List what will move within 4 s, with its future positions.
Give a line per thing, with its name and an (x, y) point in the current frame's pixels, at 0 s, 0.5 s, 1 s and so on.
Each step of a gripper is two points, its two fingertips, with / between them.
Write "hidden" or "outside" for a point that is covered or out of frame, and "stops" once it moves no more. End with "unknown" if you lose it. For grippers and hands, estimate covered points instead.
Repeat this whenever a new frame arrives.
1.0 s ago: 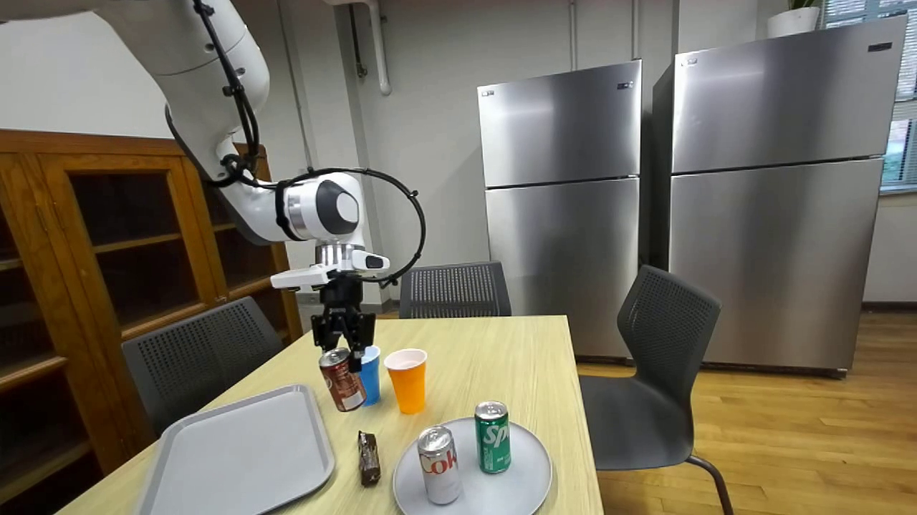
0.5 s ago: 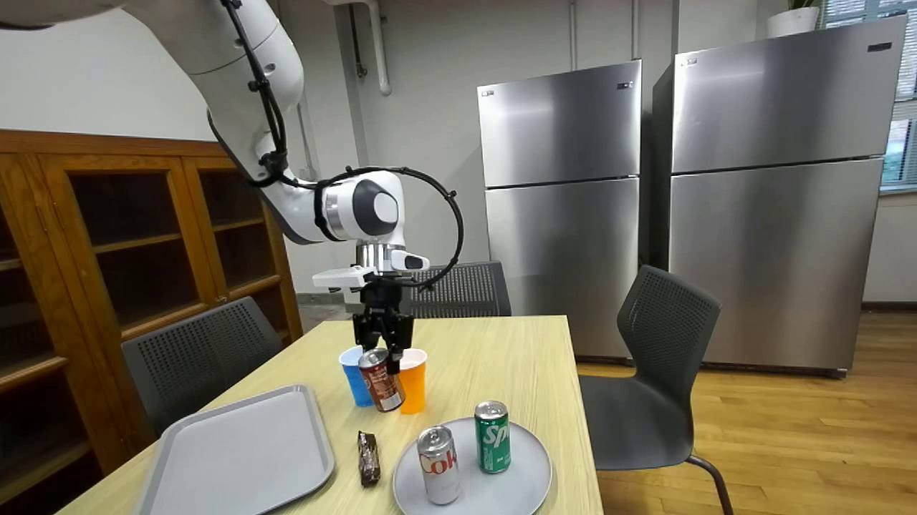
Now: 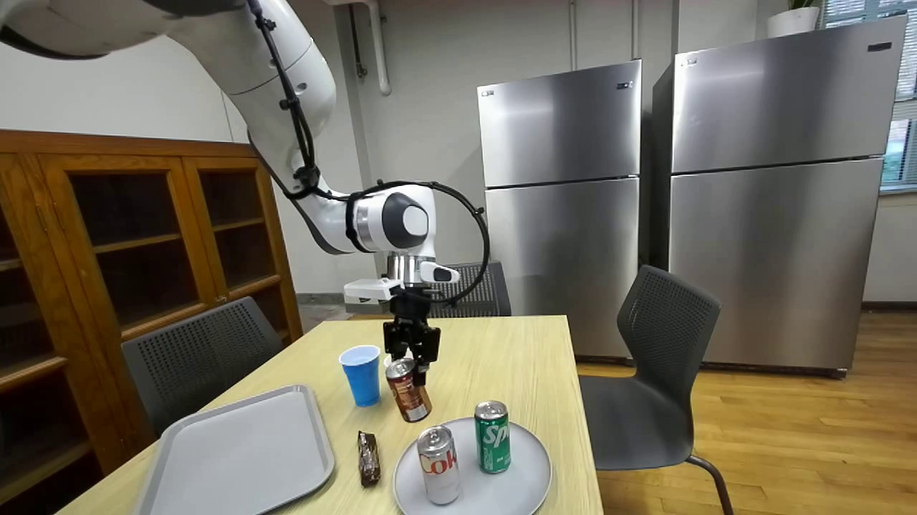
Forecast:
dark red soda can: (408, 391) (424, 401) (435, 410) (439, 417) (444, 423) stops
gripper: (421, 386)/(401, 380) (436, 399)/(419, 391) (445, 409)/(429, 400) (450, 413)/(435, 404) (455, 414)/(436, 402) (457, 408)/(436, 394) (453, 382)/(431, 369) (431, 355)/(409, 344) (396, 339)/(372, 332)

